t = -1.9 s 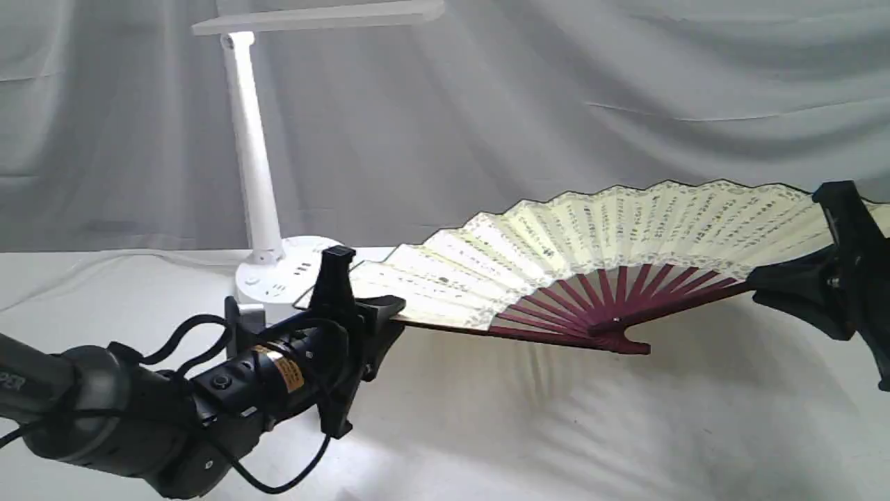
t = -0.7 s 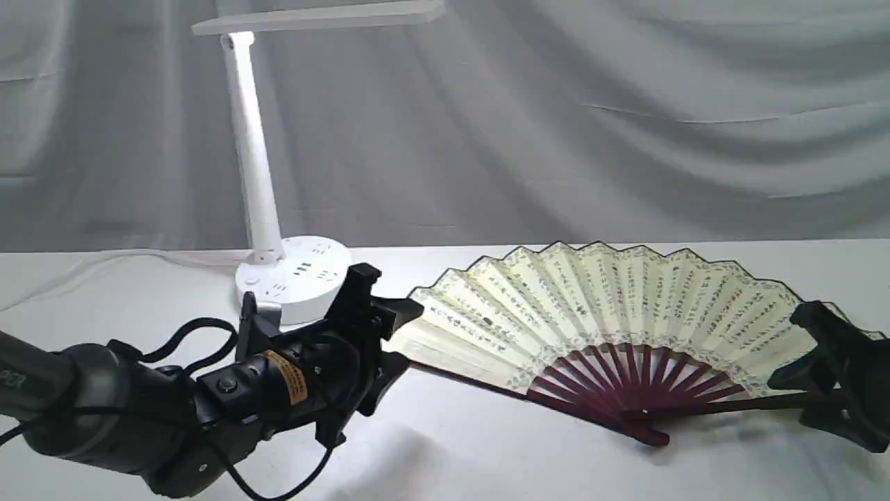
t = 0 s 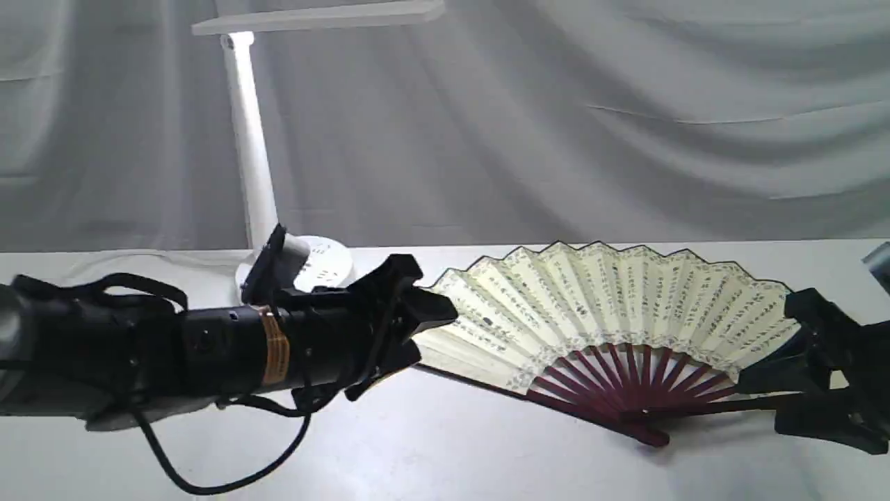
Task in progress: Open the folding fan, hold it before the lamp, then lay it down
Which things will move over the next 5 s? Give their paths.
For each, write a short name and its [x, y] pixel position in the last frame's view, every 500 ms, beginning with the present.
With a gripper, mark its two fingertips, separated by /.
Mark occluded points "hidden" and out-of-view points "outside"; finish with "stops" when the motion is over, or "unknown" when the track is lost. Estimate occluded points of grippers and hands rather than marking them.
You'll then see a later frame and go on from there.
robot's left gripper: [424, 351]/[457, 308] [350, 252]/[403, 233] outside/[117, 9] outside outside outside outside outside outside outside outside
robot's right gripper: [734, 381]/[770, 420] [808, 373]/[861, 405] [834, 345]/outside [780, 333]/[823, 335] [784, 345]/[823, 343] [817, 356]/[849, 356] [831, 360]/[857, 359] [845, 381]/[864, 380] [874, 392]/[876, 392] outside outside

